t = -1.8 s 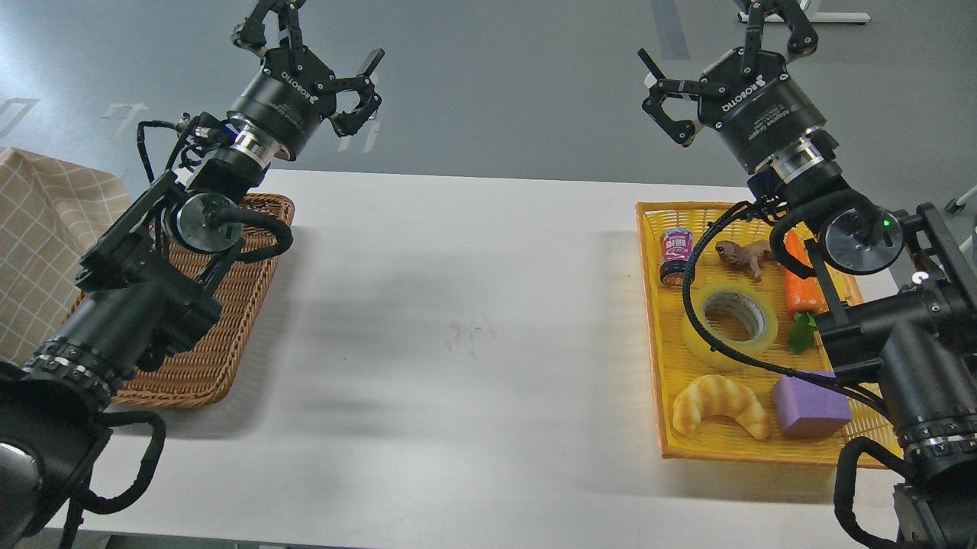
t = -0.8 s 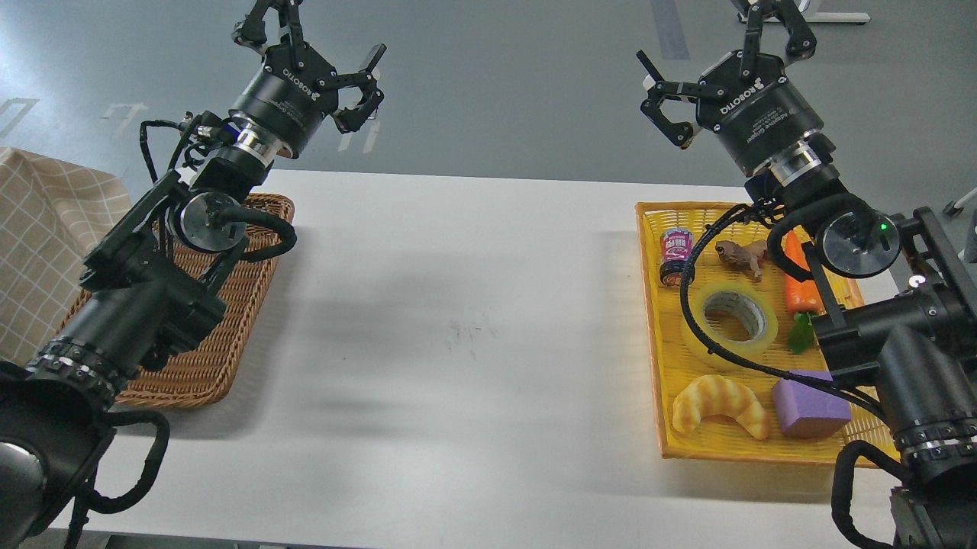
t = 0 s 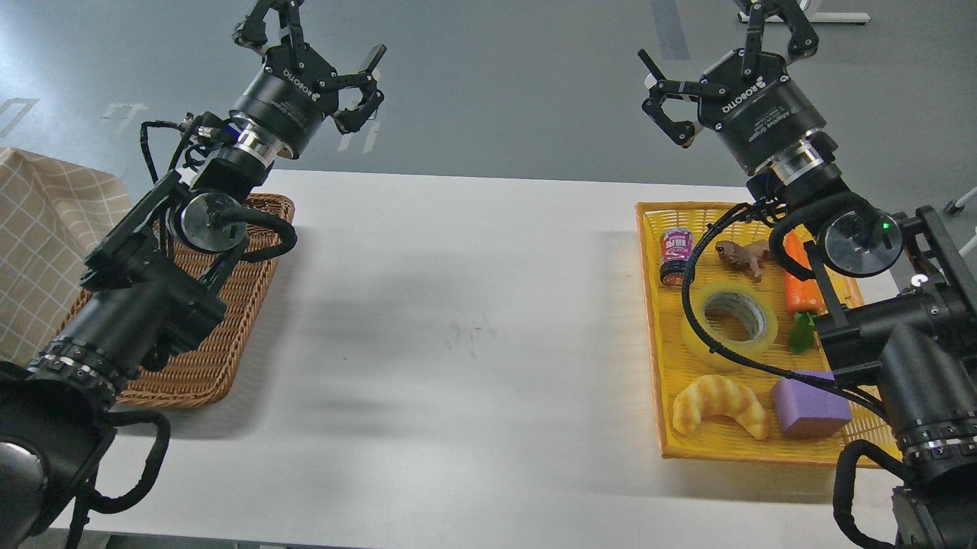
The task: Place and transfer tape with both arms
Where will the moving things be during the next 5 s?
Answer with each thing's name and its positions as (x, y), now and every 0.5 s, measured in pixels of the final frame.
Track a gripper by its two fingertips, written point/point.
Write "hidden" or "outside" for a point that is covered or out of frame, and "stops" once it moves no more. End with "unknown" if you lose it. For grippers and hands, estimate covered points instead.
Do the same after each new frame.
robot's right gripper: outside/(648, 45) outside/(647, 43) outside/(658, 45) outside/(746, 63) (860, 21)/(811, 104) (951, 19)/(912, 109) (947, 101)/(972, 164) (921, 167)/outside (817, 229)/(882, 242) (767, 276)/(829, 278) (746, 300)/(802, 298)

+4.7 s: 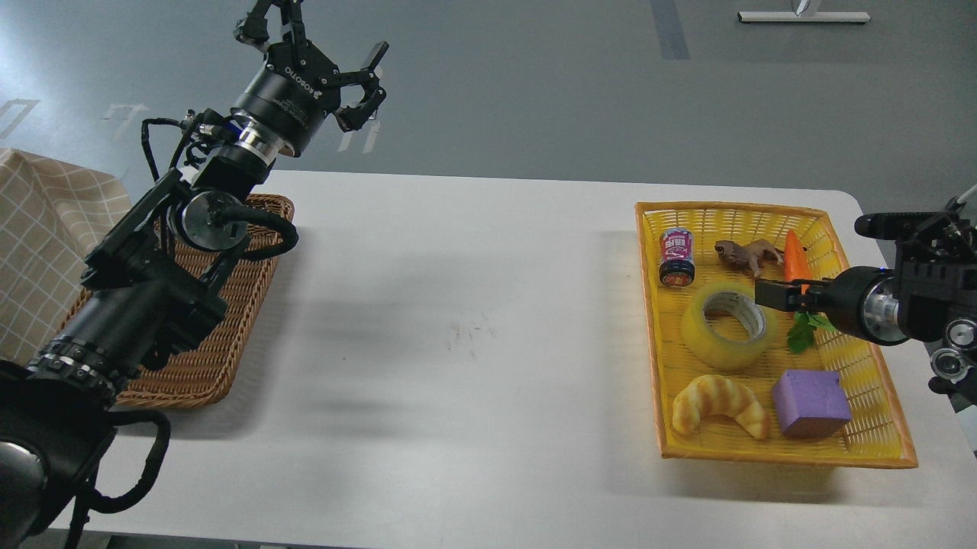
yellow tape roll: (730, 325) (730, 325) (730, 325) (730, 325) (721, 318) (717, 266) (730, 186) (702, 129) (649, 140) (595, 150) (546, 163)
robot's left gripper: outside/(378, 41) outside/(377, 41) outside/(377, 41) outside/(376, 40) outside/(376, 41) outside/(377, 35) outside/(374, 32) outside/(367, 25) outside/(361, 20) stops
robot's right gripper: (757, 287)/(814, 288) (745, 303)/(797, 302) (738, 314)/(778, 314) (741, 316)/(766, 317) (749, 314)/(749, 314) (748, 260)/(748, 260) (766, 173)/(766, 173) (740, 118)/(740, 118) (676, 130)/(676, 130) (622, 140)/(622, 140) (574, 149)/(574, 149)

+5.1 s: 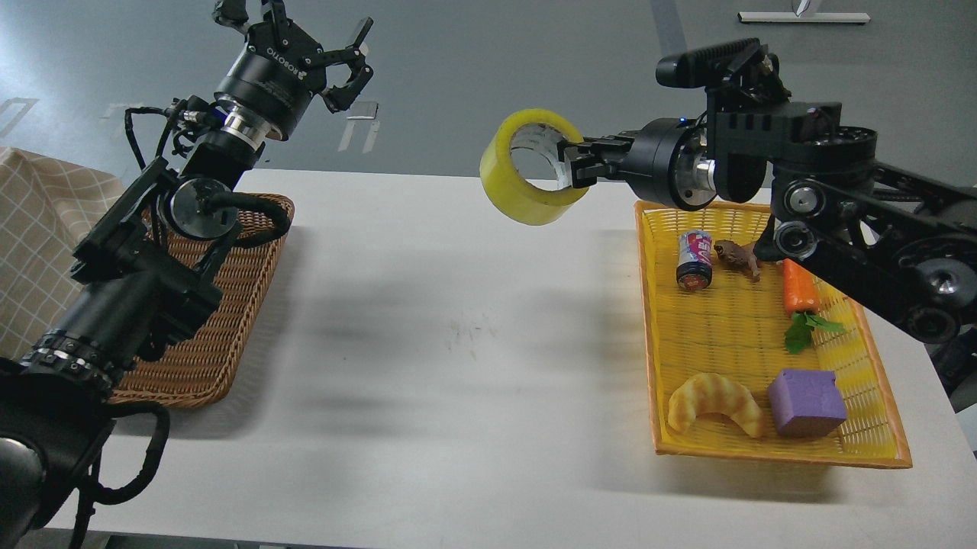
yellow tape roll: (534, 166) (501, 192) (469, 231) (473, 259) (495, 280) (502, 298) (506, 308) (506, 313) stops
robot's right gripper: (565, 152)/(565, 152) (530, 176)/(530, 176) (493, 217)/(493, 217) (486, 252)/(486, 252) (528, 270)/(528, 270) (527, 287)/(527, 287) (526, 295)/(530, 294) (510, 305)/(551, 293) (491, 298)/(546, 280) (478, 271)/(534, 246) (608, 118)/(660, 139)

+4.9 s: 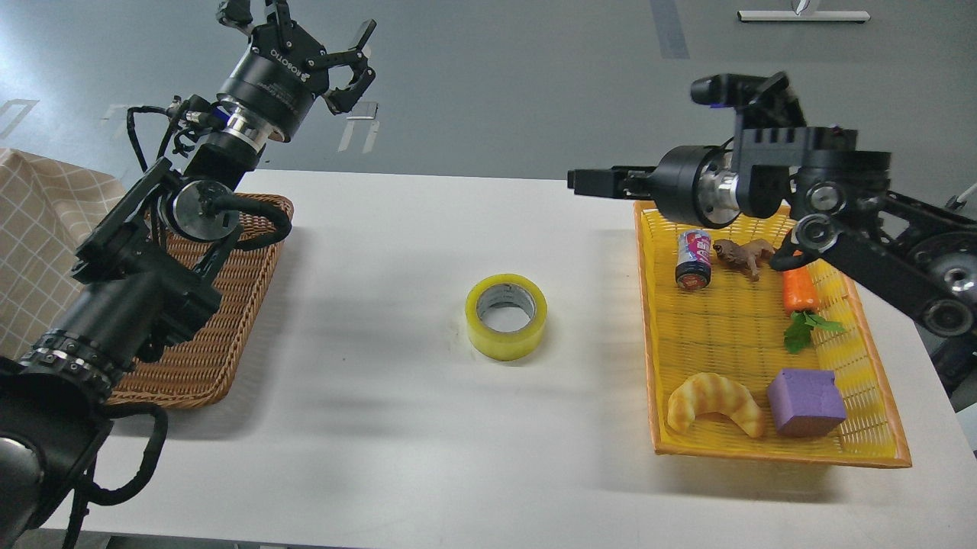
robot's left gripper: outside/(362, 20) outside/(337, 17) outside/(356, 25) outside/(351, 4) outside (413, 73)/(363, 74) (443, 168)/(391, 141) (511, 238)/(464, 205) (526, 278)/(480, 245) (517, 283)/(471, 256) (505, 302)/(461, 275)
robot's right gripper: (581, 162)/(638, 170) outside/(752, 72) outside outside outside/(844, 9) (956, 2)/(844, 56) (967, 53)/(862, 96) (972, 58)/(866, 99) (970, 62)/(866, 103) (966, 75)/(864, 115) (967, 75)/(864, 115)

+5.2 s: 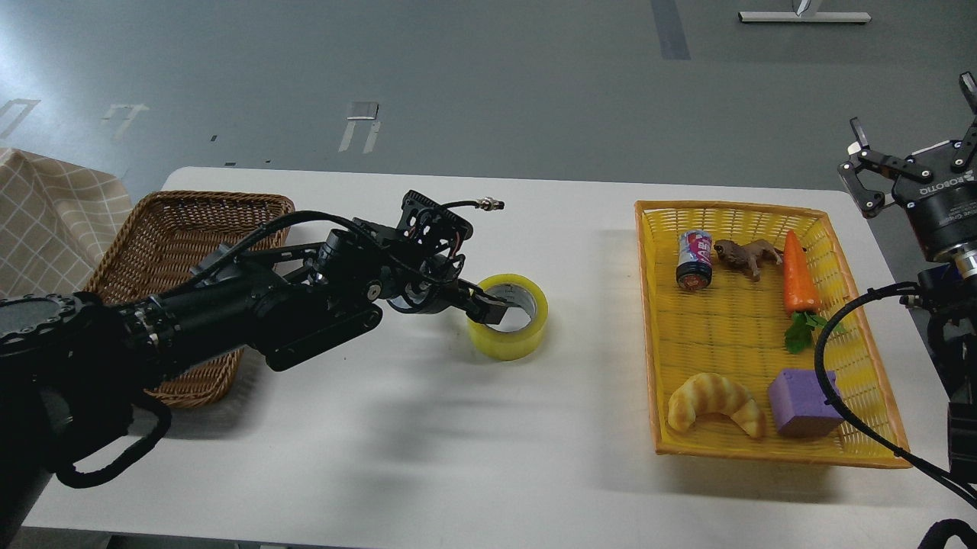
yellow tape roll: (507, 316) (502, 320) (507, 295) (482, 220) (399, 142) (292, 136) (200, 188) (177, 232) (176, 265) (174, 293) (171, 301)
robot's left gripper: (500, 304)/(461, 280) (475, 302)/(475, 302) (497, 277)/(497, 277) (457, 193)/(457, 193) (381, 108)/(381, 108) (267, 117)/(267, 117) (162, 178)/(162, 178) (146, 224)/(146, 224) (146, 269)/(146, 269) (144, 284)/(144, 284) (150, 289)/(128, 288)

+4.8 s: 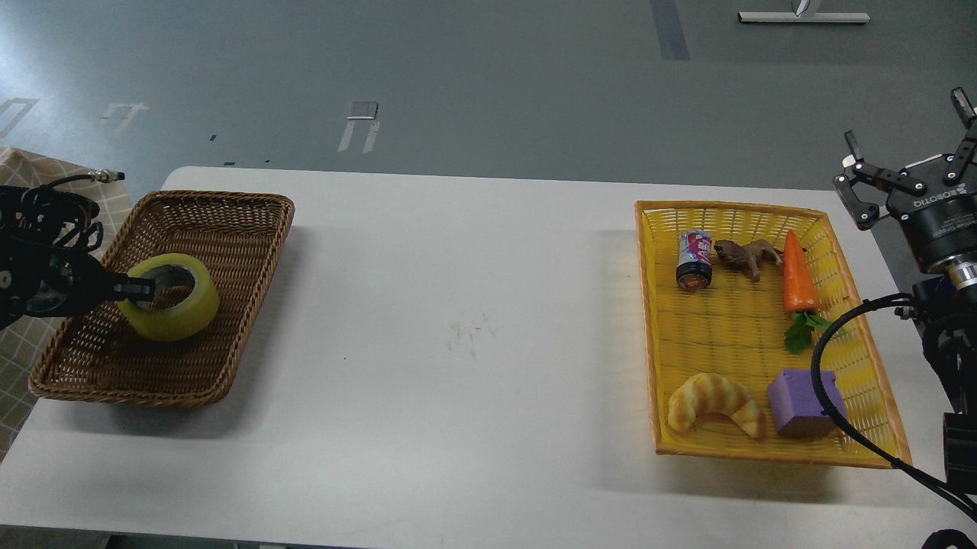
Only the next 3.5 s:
robot's left gripper: (140, 288)/(140, 288) (164, 290)/(120, 289) (209, 166)/(168, 179) outside/(255, 29) outside outside outside/(404, 26) outside/(404, 56)
robot's right gripper: (958, 90)/(858, 129) (958, 89)/(858, 128) (961, 80)/(859, 120) outside/(868, 74) outside outside outside/(703, 19) outside/(667, 47)

